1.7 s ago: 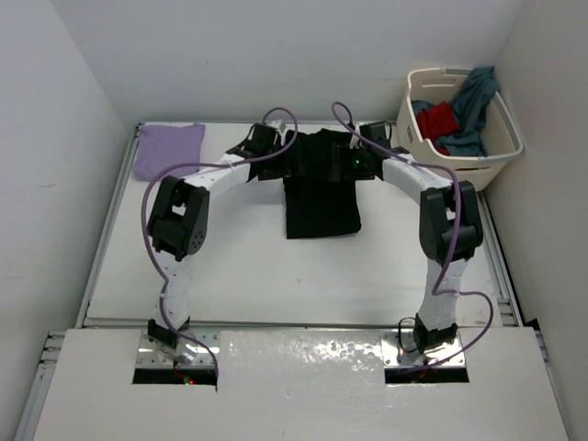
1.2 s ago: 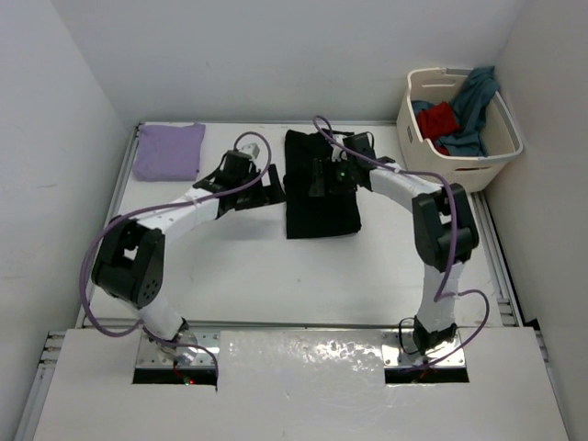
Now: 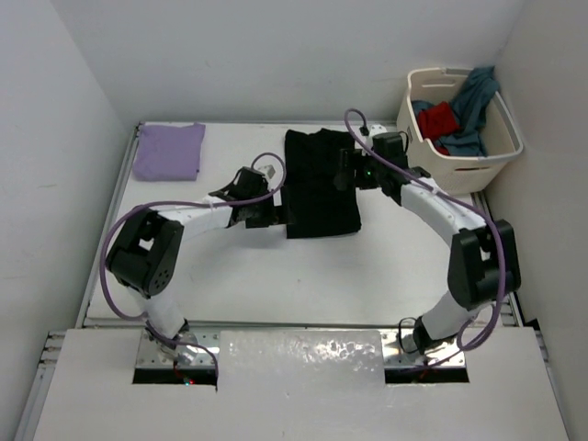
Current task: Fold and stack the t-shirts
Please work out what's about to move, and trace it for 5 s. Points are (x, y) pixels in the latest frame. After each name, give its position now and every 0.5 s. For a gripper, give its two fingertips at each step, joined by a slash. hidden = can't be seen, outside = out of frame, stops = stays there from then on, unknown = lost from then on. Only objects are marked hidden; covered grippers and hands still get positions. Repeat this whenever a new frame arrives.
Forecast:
robot's left gripper: (269, 225)/(296, 222) (268, 223)/(295, 220) (265, 223)/(293, 220) (289, 183)/(314, 182) (295, 185)/(319, 184) (296, 166)/(319, 165) (278, 138)/(302, 134) (279, 157)/(307, 155) (275, 231)/(301, 230) (296, 235)/(302, 234) (300, 234)/(301, 234)
robot's right gripper: (335, 181)/(364, 179) (313, 208)/(333, 210) (321, 214)/(338, 219) (322, 204)/(344, 199) (313, 226)/(333, 220) (313, 226)/(333, 221) (314, 223)/(335, 217) (339, 207)/(366, 206) (352, 236)/(380, 241) (349, 228)/(367, 234) (350, 228)/(365, 234)

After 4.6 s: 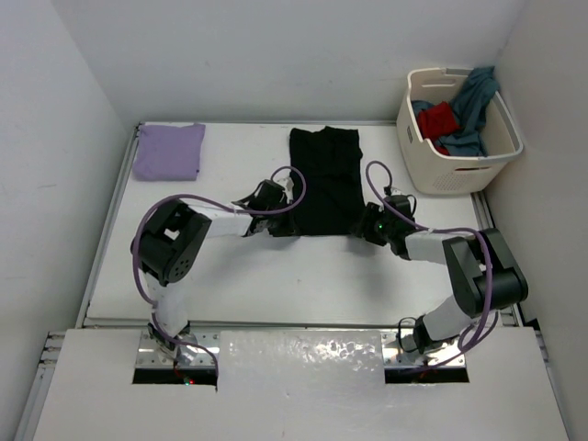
black t-shirt: (326, 182) (326, 182) (328, 183) (330, 189) (322, 213) (319, 217) (320, 211) (318, 206) (316, 202) stops
robot's left gripper: (298, 235)/(301, 234) (300, 234)/(301, 234) (300, 233)/(301, 233) (301, 226)/(302, 226) (299, 250)/(300, 250) (292, 232)/(293, 232) (280, 198)/(281, 197) (276, 184)/(277, 184) (277, 182)/(278, 182) (261, 176)/(286, 168) (282, 176)/(308, 170)
robot's right gripper: (351, 230)/(362, 234) (354, 228)/(369, 234) (360, 226)/(367, 229) (361, 235)/(361, 235) (370, 252)/(371, 252) (371, 230)/(372, 230) (358, 188)/(358, 188) (344, 168)/(345, 168) (336, 170)/(336, 171) (323, 150)/(344, 157) (310, 156)/(331, 161)

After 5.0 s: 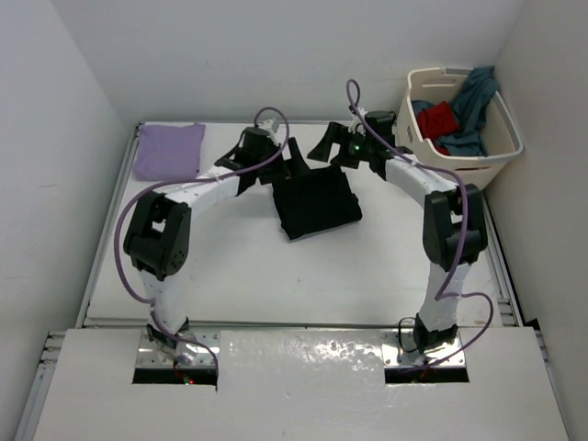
black t-shirt: (315, 200) (314, 196) (312, 194) (312, 194) (313, 196) (313, 197) (313, 196) (313, 193) (300, 179) (263, 170) (237, 158)
robot's left gripper: (282, 176)/(308, 170) (282, 192)/(306, 186) (279, 177)/(305, 174) (310, 211)/(332, 213) (299, 223)/(321, 226) (270, 205)/(296, 203) (270, 215)/(290, 209) (290, 202)/(292, 201) (275, 172)/(277, 173) (238, 160)/(240, 161) (213, 142)/(215, 144)
robot's right gripper: (310, 156)/(331, 161) (303, 157)/(321, 165) (311, 141)/(330, 148) (308, 170)/(325, 178) (313, 189)/(329, 198) (330, 173)/(353, 176) (342, 196)/(368, 198) (346, 201)/(373, 202) (352, 209)/(380, 207) (357, 211)/(386, 207) (357, 213)/(386, 210)

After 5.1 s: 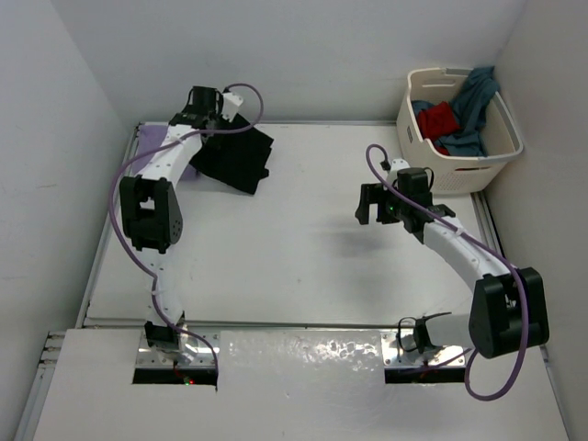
black t-shirt: (232, 155) (211, 147) (196, 145) (183, 141) (175, 143) (174, 144) stops
robot's left gripper: (211, 138)/(213, 139) (191, 128)/(193, 129) (164, 116)/(167, 117) (159, 125)/(161, 126) (148, 134)/(150, 134) (130, 129)/(160, 137) (122, 113)/(156, 115) (214, 161)/(247, 156) (215, 183)/(247, 176) (220, 165)/(252, 162) (225, 166)/(256, 163)
robot's right gripper: (357, 213)/(386, 210) (357, 217)/(386, 214) (356, 220)/(385, 218) (357, 219)/(386, 216) (357, 220)/(386, 217) (356, 217)/(386, 214) (357, 215)/(386, 213) (367, 200)/(399, 199) (417, 108)/(450, 115) (432, 127)/(458, 137) (439, 133)/(449, 138)

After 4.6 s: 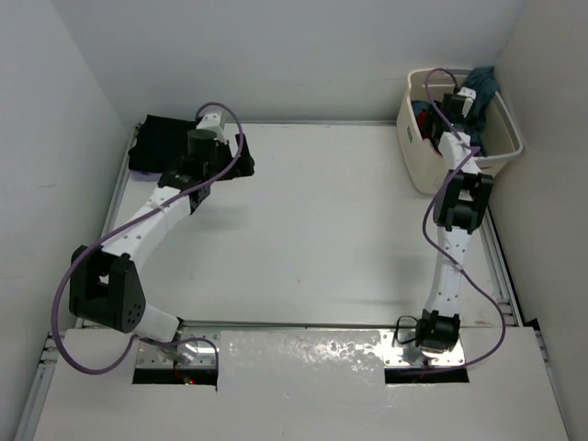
red t-shirt: (436, 127) (436, 126) (431, 107) (433, 91) (440, 116) (441, 132) (439, 131) (442, 122) (433, 94) (375, 100) (309, 219)
teal t-shirt: (465, 114) (465, 114) (468, 109) hidden hidden (469, 136) (468, 136) (462, 136) (457, 137) stops
robot's left gripper: (221, 164)/(253, 161) (226, 166)/(257, 163) (232, 167)/(262, 164) (228, 170)/(258, 166) (228, 173)/(258, 169) (229, 178)/(259, 174) (230, 179)/(260, 175) (229, 179)/(259, 175) (226, 173)/(257, 168) (206, 181)/(237, 169) (196, 230)/(225, 212)
robot's right gripper: (432, 129)/(458, 138) (443, 135)/(446, 136) (445, 103)/(446, 103) (453, 41)/(454, 42) (467, 66)/(502, 72) (441, 95)/(474, 100) (432, 134)/(451, 139) (445, 120)/(446, 121) (483, 14)/(485, 14) (366, 55)/(367, 55) (374, 205)/(404, 209)

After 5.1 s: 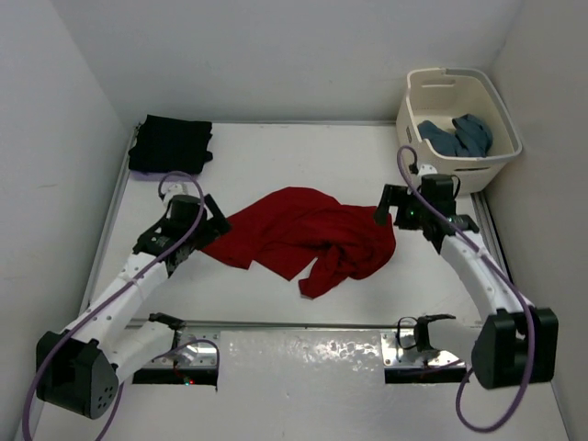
red t-shirt: (305, 236) (305, 236) (307, 236) (307, 232) (297, 208) (292, 213) (285, 234) (278, 252) (279, 251) (282, 242) (288, 218)
robot's left gripper: (200, 239)/(228, 222) (209, 264)/(237, 247) (223, 247)/(233, 240) (221, 235)/(222, 234) (181, 138)/(183, 136) (82, 90)/(83, 88) (78, 92)/(80, 90) (180, 158)/(209, 144) (245, 217)/(274, 210) (252, 216)/(281, 212) (274, 175)/(302, 176)
robot's right gripper: (373, 214)/(404, 217) (329, 281)/(356, 265) (305, 294)/(328, 273) (334, 263)/(335, 262) (411, 186)/(412, 186) (463, 136)/(465, 136) (447, 150)/(449, 150) (397, 222)/(432, 221) (373, 236)/(405, 234) (370, 243)/(401, 241) (372, 231)/(403, 231)

